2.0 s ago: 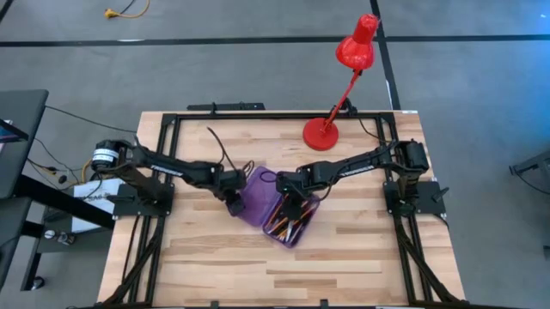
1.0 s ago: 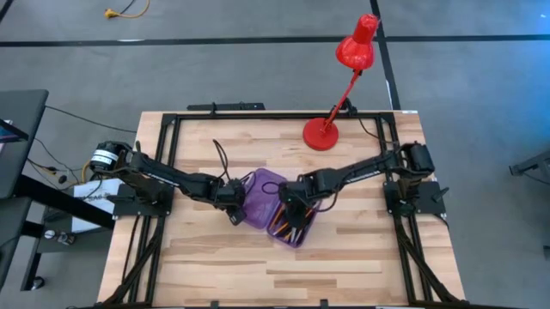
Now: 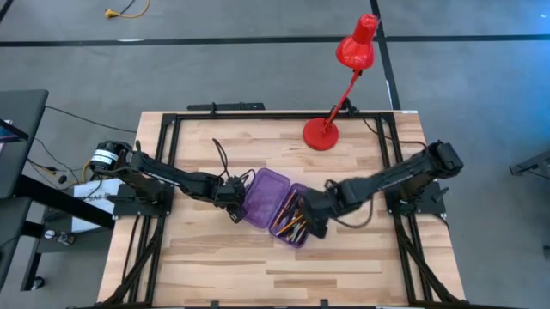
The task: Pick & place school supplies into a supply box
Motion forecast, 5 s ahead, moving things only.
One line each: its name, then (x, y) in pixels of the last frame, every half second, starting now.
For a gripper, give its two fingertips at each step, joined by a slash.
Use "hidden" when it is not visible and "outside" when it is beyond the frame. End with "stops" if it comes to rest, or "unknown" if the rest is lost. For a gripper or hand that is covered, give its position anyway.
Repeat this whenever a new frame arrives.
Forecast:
robot's left gripper: (236, 201)/(239, 205) (236, 202)/(239, 206) (238, 207)/(240, 210) (236, 218)/(238, 222) (230, 221)/(232, 225) (218, 198)/(221, 201) (226, 199)/(229, 202) (231, 198)/(232, 203) (235, 198)/(235, 203) (234, 202)/(234, 207) (235, 204)/(234, 209)
robot's right gripper: (312, 212)/(315, 206) (323, 229)/(325, 223) (316, 222)/(318, 216) (315, 211)/(316, 205) (319, 207)/(320, 201) (317, 203)/(318, 197) stops

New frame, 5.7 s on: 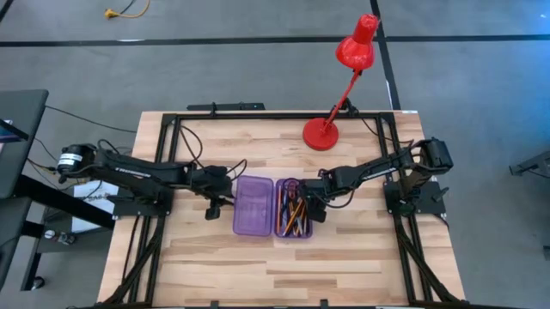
orange pencil: (294, 215) (293, 215) (292, 215) (286, 213) (278, 212) stops
robot's left gripper: (234, 199)/(234, 203) (239, 196)/(238, 201) (247, 186)/(247, 192) (252, 182)/(252, 188) (254, 183)/(254, 188) (258, 186)/(258, 192) (258, 186)/(258, 191) (258, 184)/(258, 189) (258, 183)/(258, 188) (258, 184)/(257, 190) (261, 187)/(261, 192)
robot's right gripper: (313, 202)/(314, 197) (313, 202)/(314, 197) (310, 202)/(311, 196) (304, 201)/(306, 195) (300, 200)/(302, 195) (294, 195)/(296, 190) (290, 183)/(292, 178) (286, 191)/(288, 186) (286, 199)/(287, 194) (306, 188)/(308, 183) (303, 184)/(306, 178)

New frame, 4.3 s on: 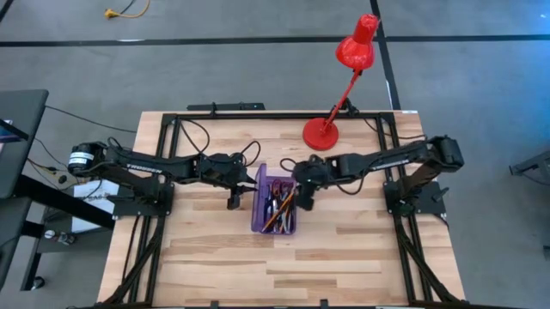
robot's left gripper: (257, 184)/(257, 189) (261, 185)/(260, 190) (269, 193)/(268, 198) (278, 197)/(277, 202) (276, 196)/(275, 201) (250, 166)/(251, 172) (221, 142)/(222, 147) (203, 158)/(202, 165) (198, 169)/(197, 175) (198, 172)/(197, 178) (198, 175)/(197, 181)
robot's right gripper: (293, 188)/(295, 183) (303, 185)/(306, 180) (310, 180)/(313, 175) (312, 190)/(314, 185) (296, 202)/(298, 197) (303, 187)/(304, 181) (329, 162)/(331, 157) (344, 175)/(343, 168) (347, 179)/(345, 172) (351, 179)/(349, 173) (353, 183)/(351, 177)

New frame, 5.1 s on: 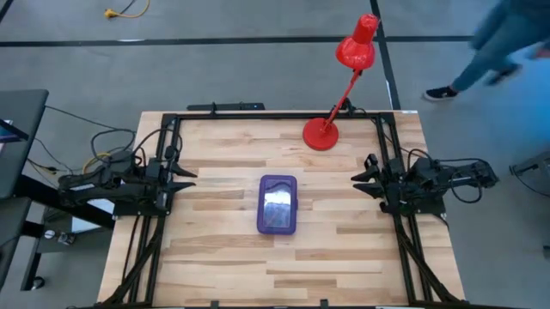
robot's left gripper: (198, 177)/(197, 183) (204, 181)/(203, 187) (208, 183)/(206, 190) (212, 187)/(210, 193) stops

